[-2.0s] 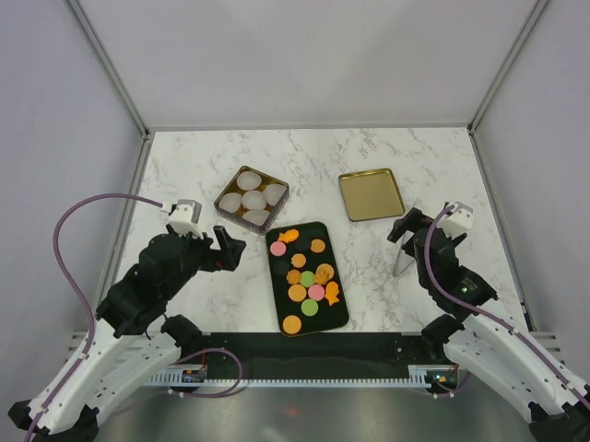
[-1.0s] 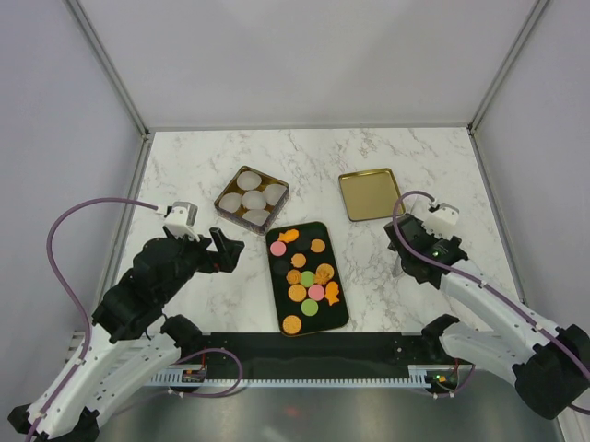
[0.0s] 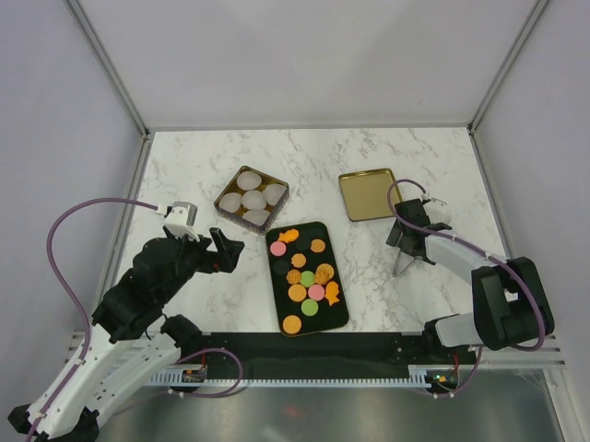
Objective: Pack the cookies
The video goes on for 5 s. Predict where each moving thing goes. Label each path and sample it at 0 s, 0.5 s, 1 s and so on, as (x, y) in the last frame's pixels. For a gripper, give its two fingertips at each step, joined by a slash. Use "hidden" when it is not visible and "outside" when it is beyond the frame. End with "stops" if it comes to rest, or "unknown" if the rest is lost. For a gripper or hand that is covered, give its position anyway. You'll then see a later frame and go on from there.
metal tongs: (407, 242) (407, 242) (409, 236) (412, 227) (360, 240) (327, 248) (324, 254) (325, 258) (324, 260) (324, 261) (309, 232)
robot's right gripper: (398, 243)/(426, 255) (398, 238)/(423, 253) (405, 242)/(419, 250) (406, 227)/(420, 234) (355, 234)/(369, 233) (313, 255)/(326, 249) (316, 259)/(331, 252) (316, 263)/(332, 255) (317, 267)/(332, 258) (320, 267)/(331, 260) (313, 248)/(324, 242)

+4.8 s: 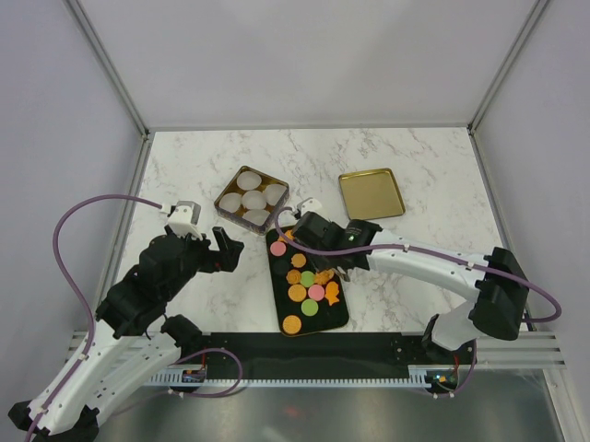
metal tongs: (322, 255) (291, 198) (274, 193) (267, 191) (266, 192) (269, 194) (301, 233) (332, 272) (329, 274) (326, 275) (322, 263)
black round cookie: hidden (268, 179) (255, 179) (249, 180) stops
orange flower-shaped cookie: (299, 261) (299, 261) (299, 261) (299, 261) (299, 261) (299, 261) (299, 261) (299, 261) (299, 261) (299, 261) (296, 248)
robot's left gripper: (211, 240)/(242, 242) (207, 238)/(239, 239) (204, 217)/(238, 215) (201, 211)/(234, 207) (202, 213)/(234, 210) (200, 213)/(232, 210) (204, 214)/(236, 212) (207, 216)/(238, 214) stops
robot's right gripper: (318, 260)/(329, 253) (286, 202)/(298, 196) (265, 193)/(275, 188) (264, 194)/(274, 189) (260, 196)/(275, 189) (260, 193)/(275, 186) (303, 205)/(319, 198) (326, 276)/(342, 266) (323, 278)/(338, 268) (319, 281)/(334, 271) (320, 284)/(332, 275)

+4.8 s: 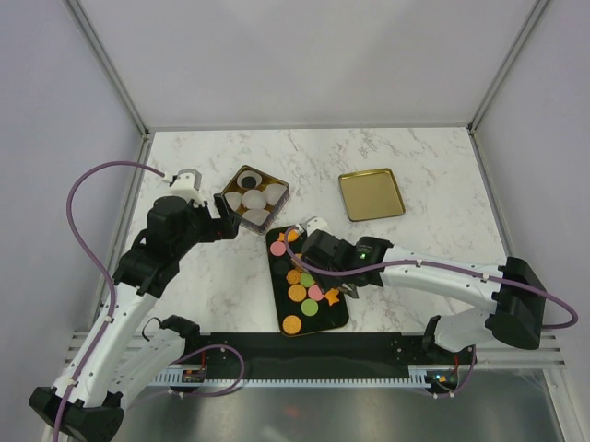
metal tongs: (325, 275) (318, 250) (311, 224) (293, 206) (291, 204) (291, 204) (291, 204) (300, 208) (333, 237) (341, 249) (342, 255)
orange flower-shaped cookie: (299, 261) (293, 232) (288, 204) hidden hidden hidden hidden (273, 192) stops
robot's right gripper: (320, 282)/(334, 272) (322, 283)/(332, 275) (310, 245)/(320, 238) (288, 210)/(298, 204) (288, 208)/(298, 203) (287, 210)/(298, 204) (285, 209)/(298, 202) (300, 212)/(313, 205) (334, 247)/(348, 240) (335, 256)/(349, 249) (335, 262)/(349, 254)

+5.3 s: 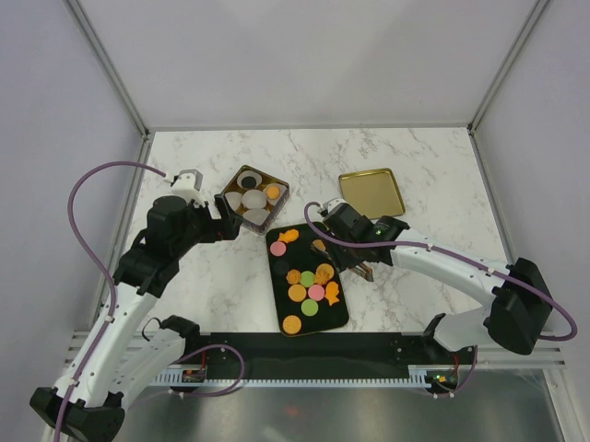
metal tongs: (342, 258) (343, 262) (343, 262) (334, 249) (308, 220) (289, 214) (272, 208) (276, 206) (313, 225) (344, 256) (347, 277)
small orange round cookie: (318, 246) (318, 246) (318, 247) (310, 234) (284, 202) (268, 200) (253, 198) (254, 202) stops
robot's right gripper: (336, 264)/(350, 257) (337, 269)/(351, 260) (338, 269)/(350, 261) (333, 256)/(343, 250) (294, 216)/(304, 210) (269, 214)/(278, 208) (269, 213)/(281, 206) (269, 213)/(283, 204) (313, 223)/(327, 214) (342, 274)/(355, 263) (342, 286)/(355, 274)

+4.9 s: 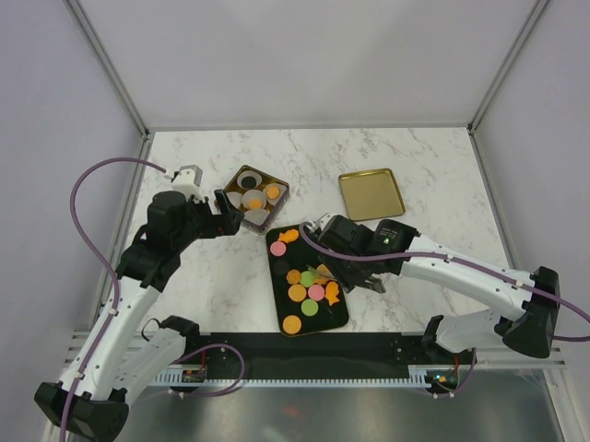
metal tongs: (347, 276) (349, 283) (349, 285) (349, 285) (344, 273) (338, 264) (335, 261) (336, 263) (336, 264) (337, 266) (326, 248)
orange speckled cookie: (322, 276) (322, 276) (322, 276) (322, 276) (315, 261) (314, 260) (313, 260) (313, 260) (313, 260) (314, 258) (304, 237)
robot's right gripper: (343, 285)/(356, 273) (345, 291)/(357, 279) (344, 294)/(356, 282) (346, 293)/(356, 283) (341, 278)/(350, 269) (327, 257)/(335, 251) (332, 271)/(346, 259) (331, 272)/(345, 260) (331, 272)/(345, 261) (333, 274)/(346, 264) (328, 257)/(338, 250)

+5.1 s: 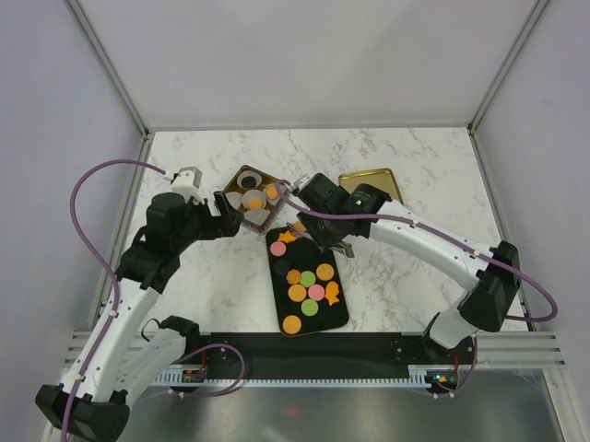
metal tongs: (321, 239) (274, 203) (256, 203) (247, 205) (248, 207) (254, 208) (290, 205) (326, 247) (319, 269) (309, 273) (307, 274)
orange speckled cookie: (300, 227) (256, 194) (237, 190) (231, 192) (230, 193) (231, 197) stops
robot's right gripper: (318, 244)/(328, 237) (273, 212)/(282, 206) (253, 208)/(262, 204) (246, 211)/(255, 206) (246, 212)/(258, 205) (246, 214)/(259, 207) (271, 201)/(285, 194) (324, 258)/(337, 247) (316, 279)/(328, 264) (307, 281)/(319, 266) (306, 281)/(317, 267)

